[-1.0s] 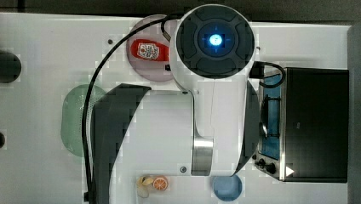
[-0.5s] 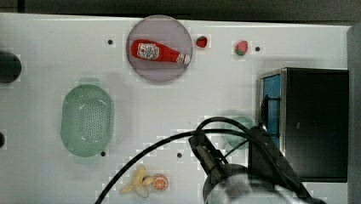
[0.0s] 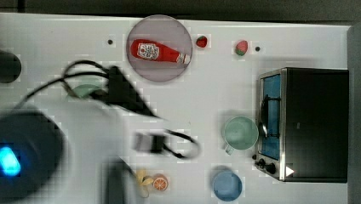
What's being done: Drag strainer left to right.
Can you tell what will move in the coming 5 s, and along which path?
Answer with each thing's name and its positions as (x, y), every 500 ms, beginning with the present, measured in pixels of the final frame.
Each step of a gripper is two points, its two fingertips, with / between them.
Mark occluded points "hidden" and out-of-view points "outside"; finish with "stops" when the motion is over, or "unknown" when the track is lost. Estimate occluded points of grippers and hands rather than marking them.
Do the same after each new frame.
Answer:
green oval strainer: (87, 121) (87, 121) (87, 121) (89, 122) (94, 125) (99, 123) (118, 122) (146, 122) (169, 122) (186, 121) (194, 121)
gripper: (140, 143)/(114, 109) (77, 157)/(68, 131) (69, 138)/(64, 112) (97, 137)/(96, 114) (109, 137)/(109, 115) (117, 133)/(118, 111) (134, 133)/(135, 111) (163, 133)/(166, 111) (183, 132)/(184, 109) (200, 132)/(202, 109) (210, 129)/(210, 107)

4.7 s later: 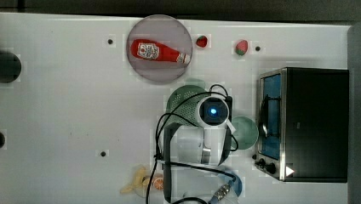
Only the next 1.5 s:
gripper: (206, 130)/(208, 107) (203, 133)/(201, 110) (204, 127)/(190, 102) (223, 125)/(196, 91)

